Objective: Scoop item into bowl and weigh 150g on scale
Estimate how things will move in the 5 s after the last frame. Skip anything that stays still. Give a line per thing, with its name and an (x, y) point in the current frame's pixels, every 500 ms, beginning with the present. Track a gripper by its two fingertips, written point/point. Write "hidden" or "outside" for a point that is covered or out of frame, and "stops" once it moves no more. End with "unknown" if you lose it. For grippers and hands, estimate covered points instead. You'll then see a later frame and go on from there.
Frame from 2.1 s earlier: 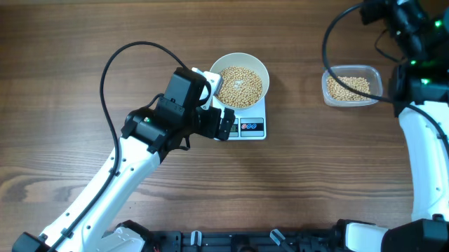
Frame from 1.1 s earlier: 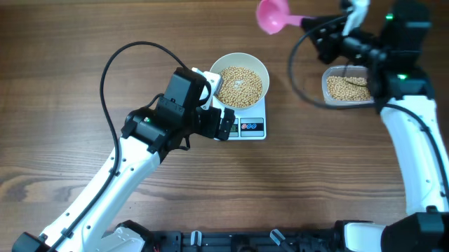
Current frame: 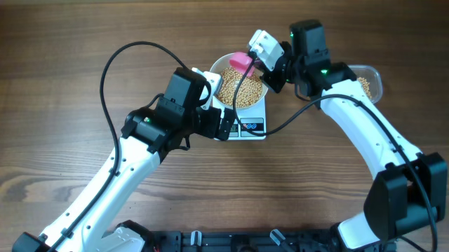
pink measuring scoop: (249, 65) (248, 71) (246, 76) (245, 77) (244, 78) (246, 76) (287, 51) (328, 26) (355, 20) (365, 27) (367, 51)
robot's right gripper: (255, 64)/(256, 63) (254, 68)/(254, 68) (251, 77)/(251, 77) (248, 79)/(248, 79) (245, 84)/(245, 84) (257, 73)/(257, 73) (283, 47)/(283, 47) (348, 33)/(348, 33) (382, 29)/(382, 29) (383, 34)/(383, 34) (390, 53)/(390, 53)

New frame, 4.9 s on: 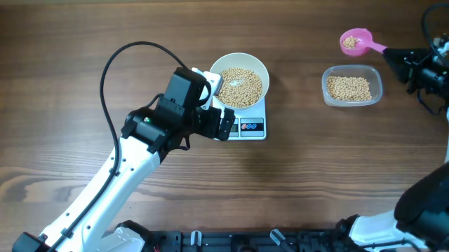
pink measuring scoop: (366, 45) (368, 73) (366, 74) (368, 75) hidden hidden (383, 21) (394, 8) (380, 34) (366, 59) (365, 71)
robot's right gripper: (386, 51)/(386, 52) (382, 76)/(382, 76) (370, 73)/(371, 73) (376, 74)/(377, 74) (378, 74)/(378, 74) (380, 65)/(380, 65) outside (403, 9)/(403, 9) (382, 38)/(382, 38) (373, 60)/(373, 60) (377, 73)/(377, 73)

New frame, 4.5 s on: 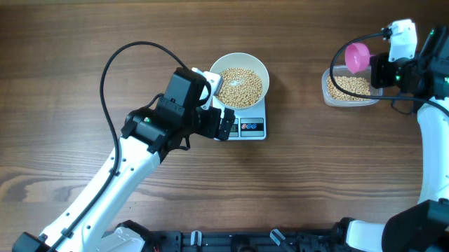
pink measuring scoop: (366, 59) (365, 71) (365, 82) (362, 86) (355, 85) (351, 84) (361, 82) (353, 60) (286, 56) (280, 60) (280, 63)
robot's right gripper: (373, 60)/(373, 60) (377, 73)/(377, 73) (375, 78)/(375, 78) (367, 86)/(368, 86) (359, 84)/(359, 84) (355, 85)/(355, 85) (378, 86)/(378, 86) (374, 67)/(374, 67) (300, 55)/(300, 55) (299, 66)/(299, 66) (284, 64)/(284, 64)

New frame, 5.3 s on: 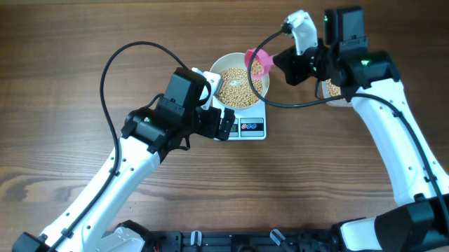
pink measuring scoop: (267, 62) (265, 58) (261, 59) (258, 56) (256, 53) (256, 53) (259, 48) stops
robot's right gripper: (276, 59)/(276, 59) (273, 56)/(273, 56) (270, 57)/(270, 57) (268, 58)/(268, 58) (267, 52)/(268, 52) (267, 52)/(268, 52) (270, 48)/(270, 48) (269, 46)/(269, 45) (269, 45)/(269, 45) (268, 46)/(268, 46) (267, 48)/(267, 47)

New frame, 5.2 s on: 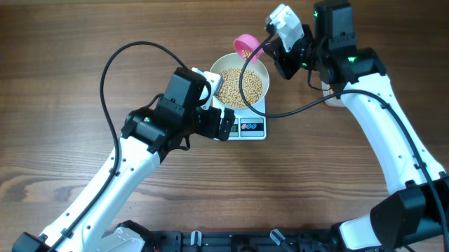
pink measuring scoop: (256, 48) (255, 45) (254, 45) (255, 46) (255, 47) (253, 46) (250, 43) (248, 33) (289, 27) (328, 41) (348, 65)
robot's right gripper: (266, 48)/(266, 48) (265, 44)/(265, 43) (265, 44)/(265, 43) (266, 43)/(266, 43) (265, 46)/(265, 46) (262, 45)/(262, 45) (259, 42)/(259, 42) (258, 39)/(258, 39) (295, 15)/(295, 15) (371, 59)/(371, 59) (376, 76)/(376, 76)

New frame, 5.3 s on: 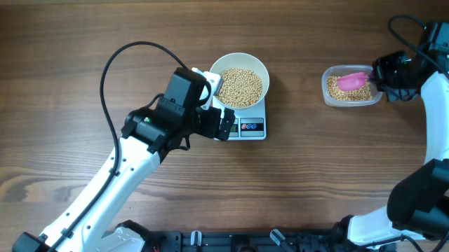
pink measuring scoop: (360, 80) (355, 85) (352, 92) stops
robot's right gripper: (371, 77)/(371, 78) (360, 81)/(364, 92) (354, 85)/(367, 117) (369, 90)/(385, 125) (393, 112)/(411, 152) (387, 111)/(406, 150) (393, 92)/(419, 125) (352, 117)/(384, 131) (342, 124)/(378, 130) (338, 123)/(376, 128) (327, 129)/(368, 126)

